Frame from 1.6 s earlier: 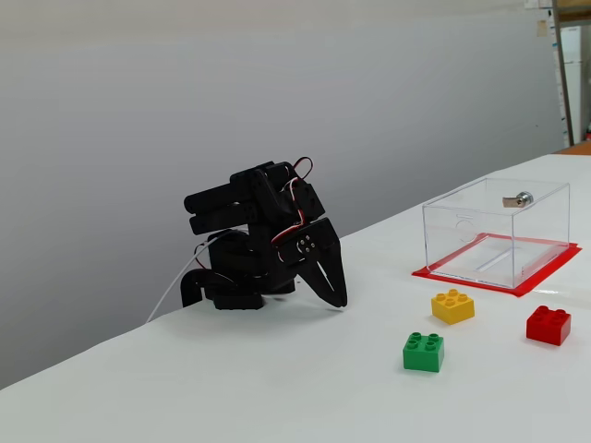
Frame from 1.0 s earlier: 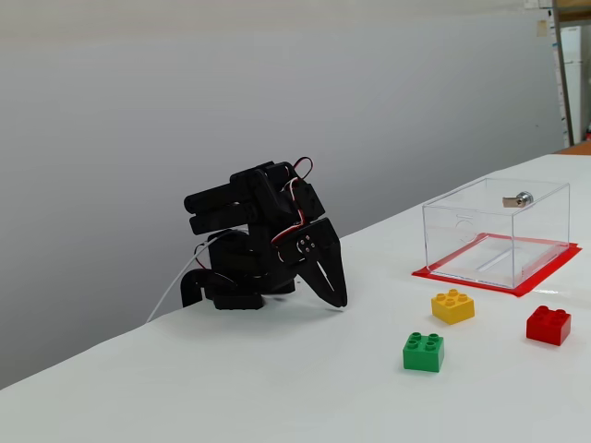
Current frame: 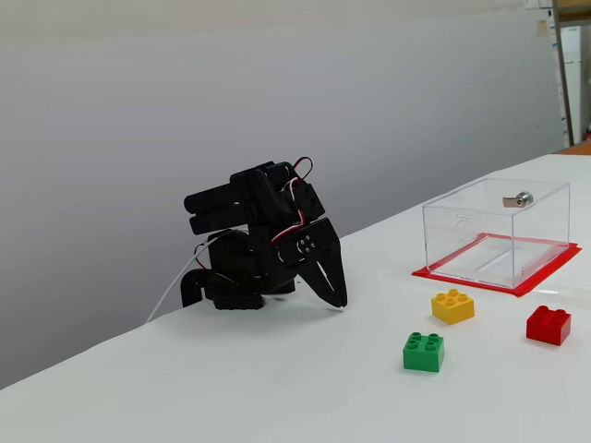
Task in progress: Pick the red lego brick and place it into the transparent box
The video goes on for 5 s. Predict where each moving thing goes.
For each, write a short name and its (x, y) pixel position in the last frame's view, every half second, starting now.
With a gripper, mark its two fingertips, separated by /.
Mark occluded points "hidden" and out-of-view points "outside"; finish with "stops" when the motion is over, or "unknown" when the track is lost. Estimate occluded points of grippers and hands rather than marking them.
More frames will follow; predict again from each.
gripper: (334, 314)/(334, 314) (334, 314)/(334, 314) (334, 314)/(334, 314) (355, 305)/(355, 305) (383, 276)/(383, 276) (426, 253)/(426, 253) (476, 248)/(476, 248) (510, 270)/(510, 270) (515, 284)/(495, 314) (531, 272)/(515, 306) (548, 281)/(537, 316)

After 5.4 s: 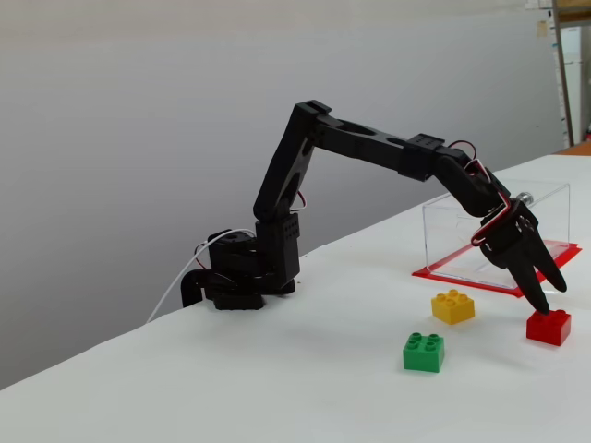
red lego brick: (549, 326) (549, 326) (549, 326) (549, 326) (549, 326) (549, 326) (553, 310) (563, 271) (573, 232) (562, 180) (549, 143)
gripper: (549, 302)/(537, 339) (541, 322)/(530, 359) (550, 323)/(540, 361) (550, 324)/(538, 362) (543, 327)/(530, 365) (544, 326)/(524, 367) (546, 331)/(531, 361) (547, 334)/(539, 349) (566, 286)/(559, 300) (564, 190)/(559, 202) (544, 164)/(545, 173)

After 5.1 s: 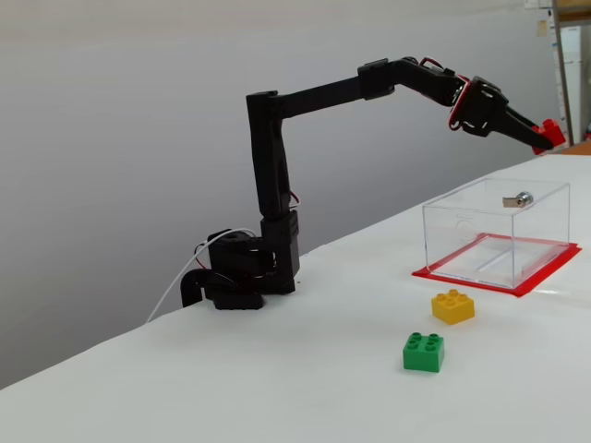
red lego brick: (547, 137) (523, 146) (504, 154) (500, 165) (504, 188) (514, 247) stops
gripper: (540, 157)/(543, 164) (508, 163)/(514, 169) (483, 165)/(492, 170) (480, 189)/(489, 194) (480, 189)/(490, 195) (479, 188)/(498, 199) (479, 192)/(490, 199) (495, 155)/(495, 155) (483, 85)/(483, 85) (427, 98)/(427, 98) (384, 146)/(384, 146)

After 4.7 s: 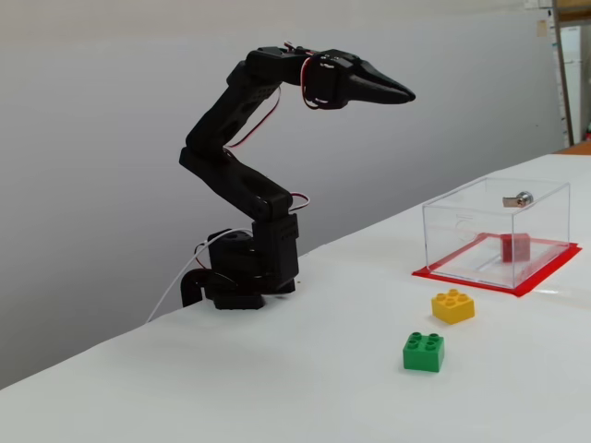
gripper: (408, 119)/(408, 119) (372, 167)/(372, 167) (371, 228)/(371, 228) (370, 269)/(370, 269) (367, 301)/(367, 301) (361, 310)/(361, 310) (334, 315)/(334, 315) stops

